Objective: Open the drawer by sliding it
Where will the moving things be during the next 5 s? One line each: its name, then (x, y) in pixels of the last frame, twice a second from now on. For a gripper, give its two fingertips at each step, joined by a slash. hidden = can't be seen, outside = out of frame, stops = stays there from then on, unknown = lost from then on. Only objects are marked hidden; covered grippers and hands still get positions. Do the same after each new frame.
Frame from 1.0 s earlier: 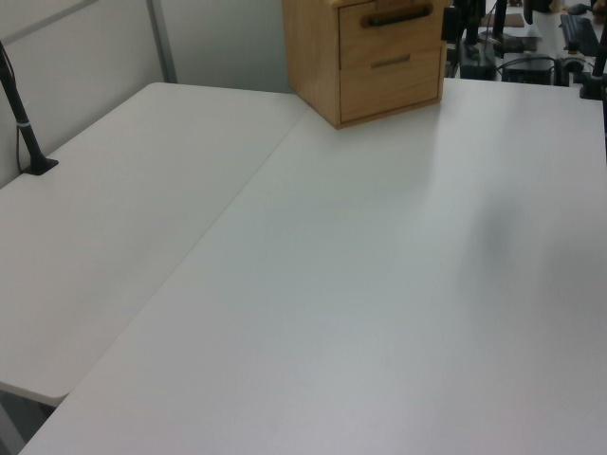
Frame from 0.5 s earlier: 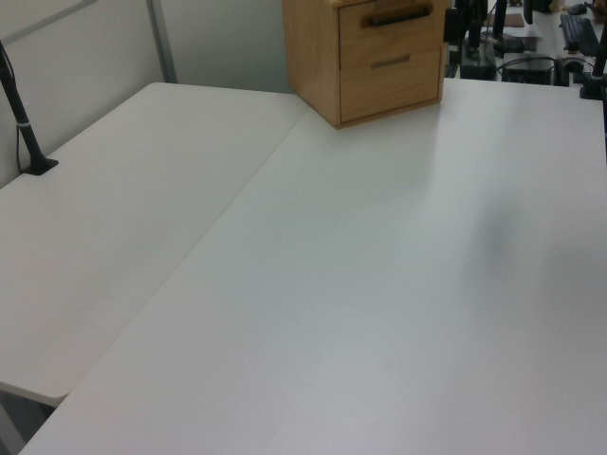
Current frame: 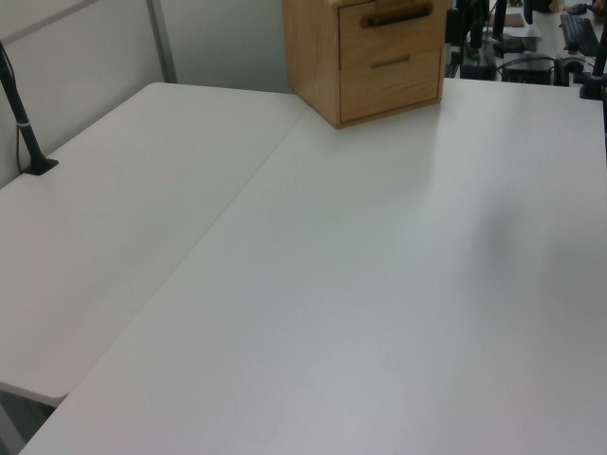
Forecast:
wooden drawer with black handle: (385, 27) (385, 27) (385, 27) (385, 27) (385, 27) (385, 27) (385, 27) (385, 27) (391, 31) (407, 38) (421, 41)
gripper: (475, 48)/(458, 63) (475, 48)/(458, 63) (474, 42)/(465, 58) (446, 4)/(447, 28) outside/(414, 23) (397, 8)/(399, 39) (391, 16)/(393, 37) (391, 18)/(391, 25) (395, 19)/(396, 27) (413, 28)/(414, 35) (447, 33)/(449, 40)

